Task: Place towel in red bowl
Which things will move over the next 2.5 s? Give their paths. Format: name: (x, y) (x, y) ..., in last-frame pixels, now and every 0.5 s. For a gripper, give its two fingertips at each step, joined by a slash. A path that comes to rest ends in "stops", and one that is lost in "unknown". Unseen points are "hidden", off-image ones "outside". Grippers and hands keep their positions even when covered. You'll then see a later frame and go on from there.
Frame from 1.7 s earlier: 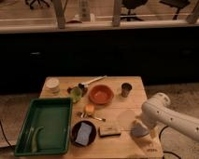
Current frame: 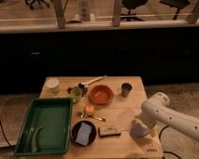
robot's right gripper: (153, 136)/(137, 119) (153, 136)/(137, 119) (153, 136)/(137, 119) (153, 137)/(137, 120) (149, 135)/(139, 124) (145, 129)/(144, 128)

